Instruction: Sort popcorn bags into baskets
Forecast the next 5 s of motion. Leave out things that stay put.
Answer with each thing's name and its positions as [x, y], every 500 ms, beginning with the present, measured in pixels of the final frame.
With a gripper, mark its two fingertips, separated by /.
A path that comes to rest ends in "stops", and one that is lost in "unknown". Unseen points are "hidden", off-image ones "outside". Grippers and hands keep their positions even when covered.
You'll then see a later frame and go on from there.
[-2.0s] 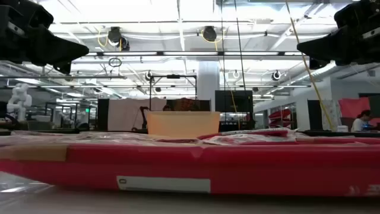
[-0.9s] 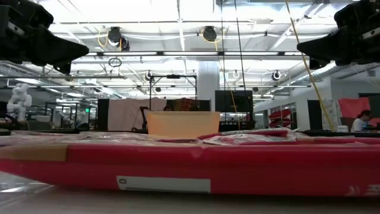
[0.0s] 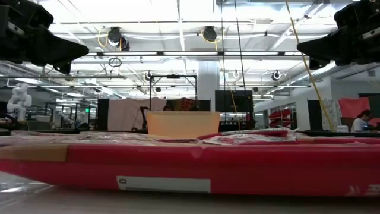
red popcorn bag: [245, 134] [245, 134] [245, 134] [245, 134] [245, 134] [245, 134] [245, 134] [245, 134] [245, 134] [240, 128] [230, 114]
robot's right gripper: [301, 55]/[301, 55] [301, 55]/[301, 55] [301, 55]/[301, 55] [301, 55]/[301, 55] [299, 39]/[299, 39] outside [261, 3]/[261, 3] [276, 62]/[275, 64] [304, 120]/[291, 116] [299, 137]/[284, 127] [270, 121]/[270, 120]

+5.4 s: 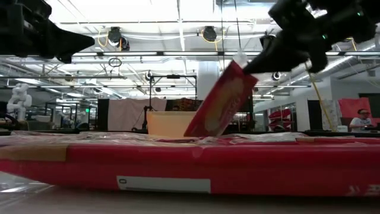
red popcorn bag: [221, 102] [218, 92] [216, 83] [214, 84] [211, 79] [165, 37] [158, 14] [162, 8] [163, 7] [159, 5] [156, 4]
robot's left gripper: [95, 41]/[94, 39] [119, 34]/[115, 27] [176, 39]/[181, 28] [214, 54]/[224, 44] [216, 48]/[217, 47] [171, 13]/[171, 12] outside outside outside outside outside
robot's right gripper: [242, 71]/[242, 71] [228, 58]/[228, 58] [226, 54]/[226, 54] [226, 54]/[226, 54] [224, 42]/[224, 43] [222, 37]/[225, 46] [204, 33]/[207, 47] [184, 32]/[187, 45] [186, 18]/[188, 32] [182, 3]/[184, 17] [164, 9]/[166, 16]

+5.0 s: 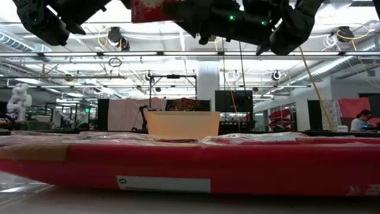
red popcorn bag: [156, 4] [165, 17] [174, 31] [167, 34] [163, 25] [172, 27] [186, 52] [187, 102] [187, 112] hidden hidden
robot's left gripper: outside outside [172, 15]/[174, 6] [168, 21]/[169, 21] [150, 6]/[150, 4] [158, 16]/[158, 13] [144, 25]/[147, 19] [148, 34]/[149, 27] [148, 33]/[149, 28] [148, 33]/[149, 27] [148, 36]/[149, 31]
robot's right gripper: [164, 9]/[166, 16] [184, 45]/[184, 46] [204, 49]/[205, 49] [205, 48]/[205, 49] [190, 21]/[193, 31] [188, 29]/[188, 29] [198, 50]/[198, 51] [197, 97]/[197, 97] [196, 106]/[197, 107] [196, 104]/[199, 105] [189, 106]/[189, 106]

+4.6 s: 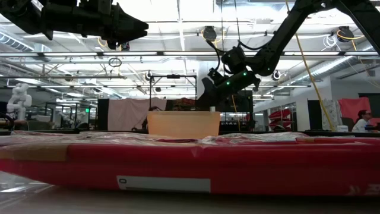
red popcorn bag: [112, 136] [112, 136] [112, 136] [112, 136] [112, 136] [112, 136] [112, 135] [115, 125] [121, 98] [125, 91] [127, 95]
red package with white label: [193, 166] [193, 166] [194, 166] [199, 166] [203, 166] stops
robot's left gripper: [148, 33]/[149, 27] [148, 37]/[149, 32] [147, 41]/[148, 36] [147, 43]/[148, 39] [135, 69]/[134, 65] [89, 116]/[100, 112] [80, 138]/[95, 136] [101, 135]/[101, 135] [112, 77]/[112, 77] [125, 54]/[125, 54] [130, 66]/[130, 66]
robot's right gripper: [196, 104]/[199, 106] [187, 106]/[187, 106] [193, 133]/[193, 133] [195, 132]/[195, 132] [187, 93]/[187, 93] [196, 77]/[196, 77] [201, 83]/[201, 83] [193, 69]/[193, 69] [180, 44]/[182, 47] [152, 43]/[158, 51] [138, 63]/[144, 70]

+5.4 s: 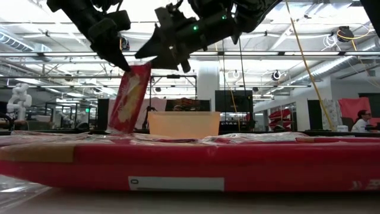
red popcorn bag: [129, 99] [143, 89] [157, 78] [171, 55] [185, 31] [185, 23] [175, 34] [180, 69] [184, 97] [185, 113] hidden
robot's left gripper: [129, 71]/[129, 71] [132, 68]/[132, 68] [135, 58]/[137, 56] [150, 43]/[152, 39] [167, 34]/[167, 24] [168, 27]/[168, 27] [152, 31]/[152, 30] [161, 69]/[160, 68] [167, 92]/[167, 91] [168, 105]/[168, 104] [177, 100]/[176, 99]
robot's right gripper: [138, 59]/[147, 68] [148, 82]/[151, 82] [167, 60]/[167, 60] [201, 37]/[201, 37] [208, 16]/[208, 17] [208, 14]/[208, 14] [207, 52]/[210, 55] [218, 89]/[220, 90] [222, 91]/[223, 91] [229, 71]/[230, 72] [234, 74]/[234, 76]

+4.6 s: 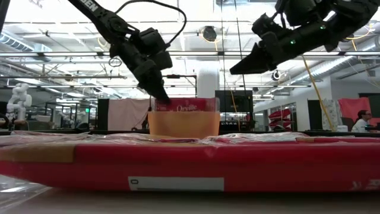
robot's left gripper: [170, 104]/[170, 103] [177, 101]/[176, 100] [178, 93]/[179, 93] [171, 87]/[171, 87] [171, 93]/[171, 93] [173, 92]/[173, 91] [166, 86]/[167, 85] [163, 85]/[163, 84] [165, 82]/[166, 82] [172, 74]/[173, 74] [185, 62]/[186, 61]
robot's right gripper: [231, 70]/[231, 72] [234, 75]/[235, 76] [239, 86]/[241, 87] [257, 90]/[260, 93] [263, 99]/[265, 100] [255, 111]/[257, 113] [253, 123]/[255, 124] [270, 119]/[267, 121] [301, 135]/[289, 127] [296, 144]/[290, 139] [262, 112]/[262, 112]

